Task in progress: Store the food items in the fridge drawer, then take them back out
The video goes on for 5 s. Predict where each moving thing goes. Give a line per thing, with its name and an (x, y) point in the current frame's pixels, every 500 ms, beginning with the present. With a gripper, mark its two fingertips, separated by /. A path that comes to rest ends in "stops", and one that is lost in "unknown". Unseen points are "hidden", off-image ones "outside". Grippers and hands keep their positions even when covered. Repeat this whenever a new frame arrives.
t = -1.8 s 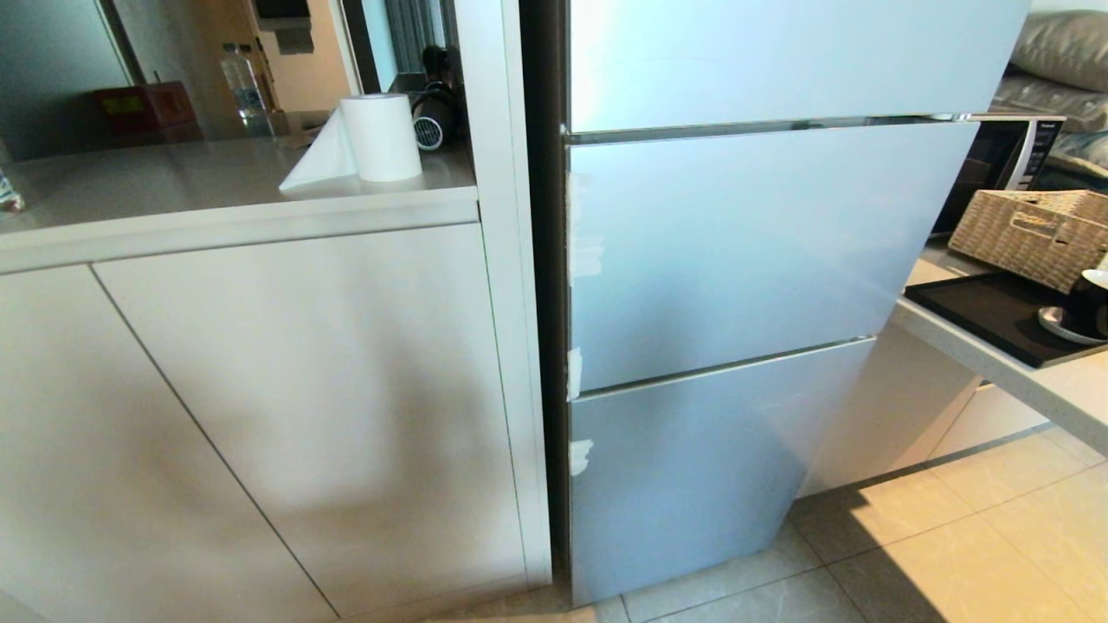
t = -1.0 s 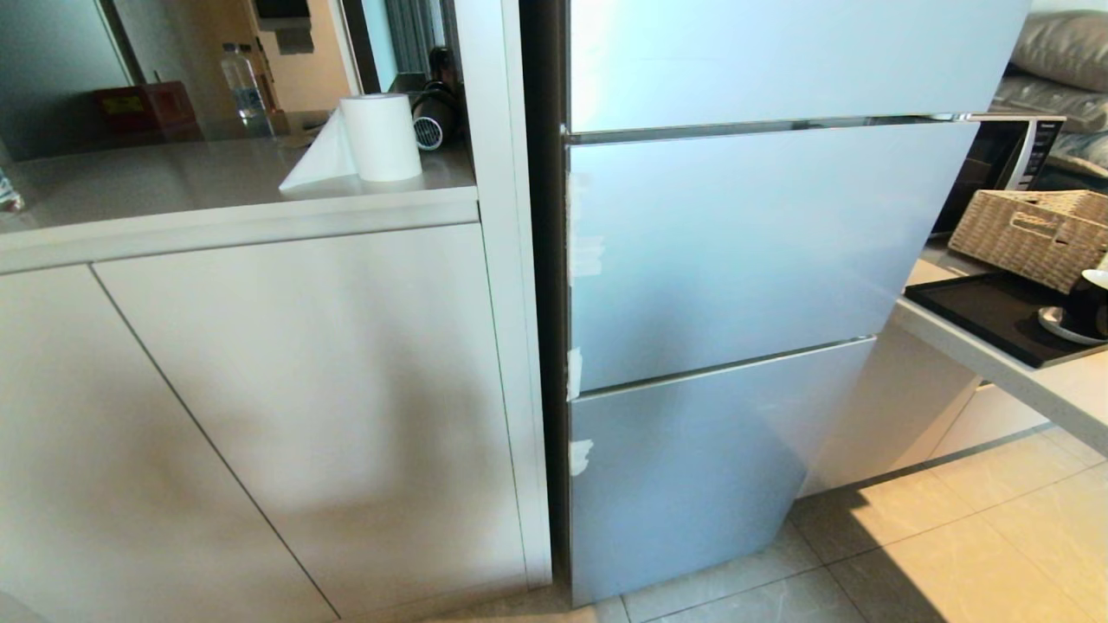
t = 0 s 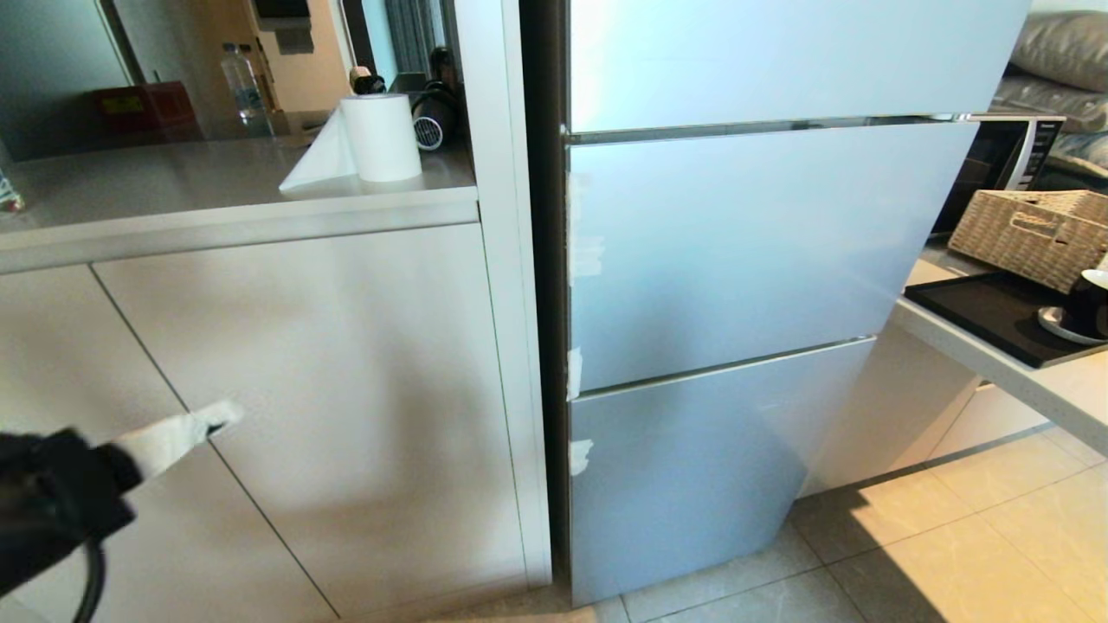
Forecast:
robot's left gripper: (213, 390)/(215, 389) (379, 236)/(381, 234) (469, 235)/(471, 234) (506, 220)/(507, 219) (525, 207)/(526, 206) (538, 214)/(540, 213) (552, 230)/(554, 229) (560, 239)/(562, 238) (576, 256)/(578, 256) (574, 270)/(577, 270) (520, 213)/(522, 212)

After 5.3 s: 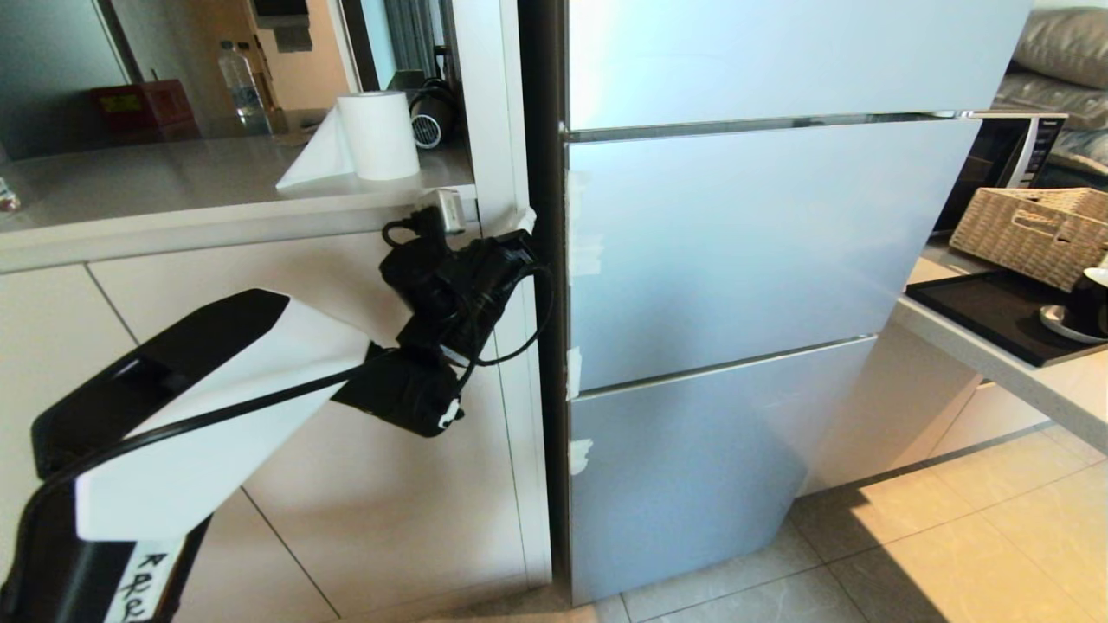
silver fridge door: (758, 253) (758, 253) (758, 253) (758, 253) (766, 257) (777, 263) (865, 303) (1003, 341) (1014, 299) stops
robot's left gripper: (516, 201)/(518, 201) (530, 210)/(532, 209) (554, 227)/(556, 227) (574, 242)/(576, 242) (592, 248)/(595, 248) (612, 267)/(614, 267) (683, 345)/(686, 346) (622, 267)/(626, 268) (187, 142)/(190, 140) outside (1, 564)/(8, 565)

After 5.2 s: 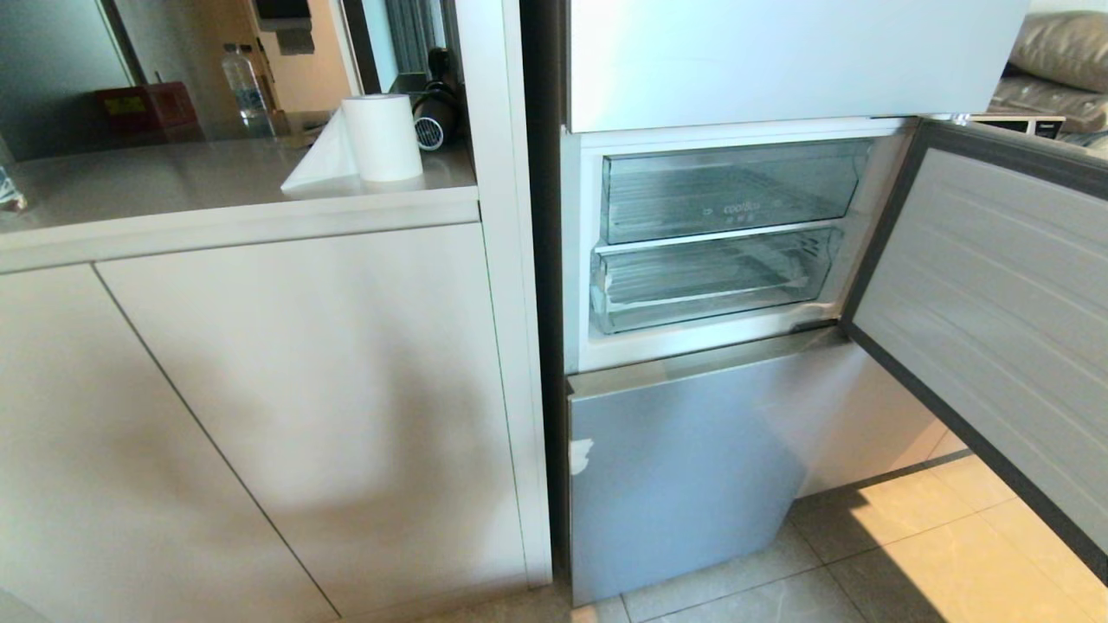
robot's right gripper: outside outside outside outside outside outside outside outside (1101, 378)/(1103, 379) outside outside

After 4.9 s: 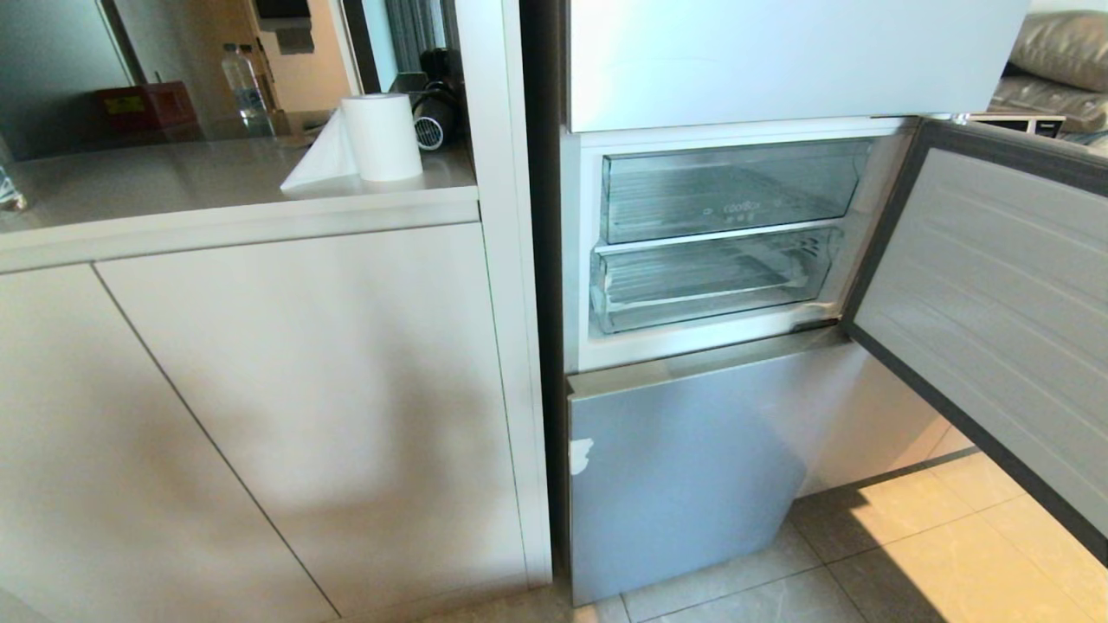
silver fridge door: (1018, 298) (1018, 298) (1024, 299) (1062, 308) (1090, 348) (1094, 360) stops
clear plastic fridge drawer: (715, 279) (715, 279) (721, 279) (787, 288) (875, 303) (893, 306) stops
robot's right gripper: outside outside outside outside outside outside (899, 413)/(946, 411) (788, 331)/(848, 330) (759, 309)/(825, 307) (746, 299)/(813, 298) (739, 291)/(805, 291)

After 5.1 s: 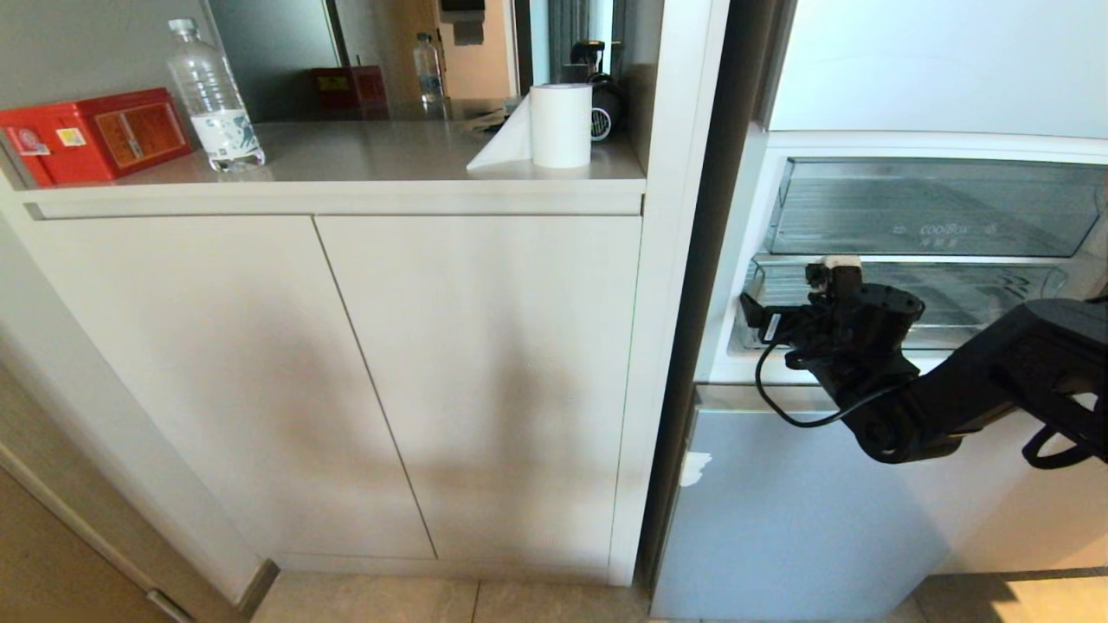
clear plastic fridge drawer: (893, 306) (893, 306) (893, 306) (903, 312) (913, 323) (916, 325) (916, 325) (916, 325) (916, 325) (921, 331) (927, 337)
robot's right gripper: (738, 292)/(804, 292) (745, 289)/(777, 289) (753, 287)/(754, 287) (766, 300)/(767, 300) (787, 325)/(788, 325) (796, 353)/(844, 354) (839, 261)/(912, 270) (834, 264)/(905, 274) (823, 266)/(892, 275) (818, 281)/(889, 288) (843, 297)/(918, 304)

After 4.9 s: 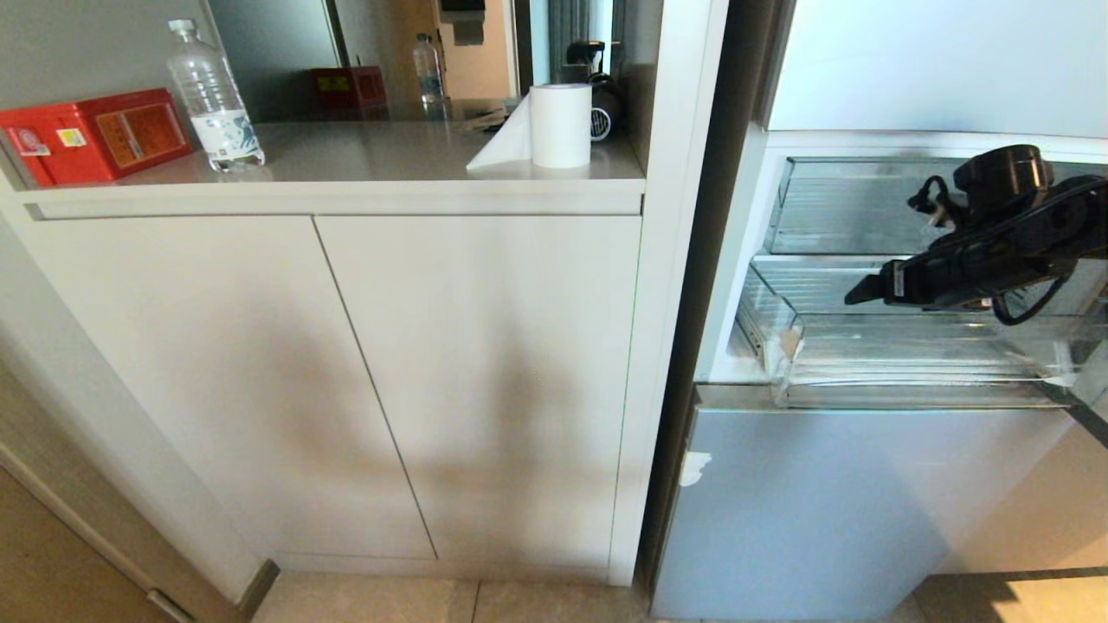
silver fridge door: (1094, 360) (1094, 360) (1094, 360) hidden hidden (1096, 336) stops
clear plastic fridge drawer: (926, 336) (935, 345) (945, 354) (956, 364) stops
robot's right gripper: (837, 295)/(911, 302) (878, 315)/(961, 324) (904, 332)/(992, 339) (927, 352)/(1021, 362) (948, 355)/(1044, 369) (942, 326)/(1032, 344) (1065, 370)/(1080, 372) outside outside outside outside

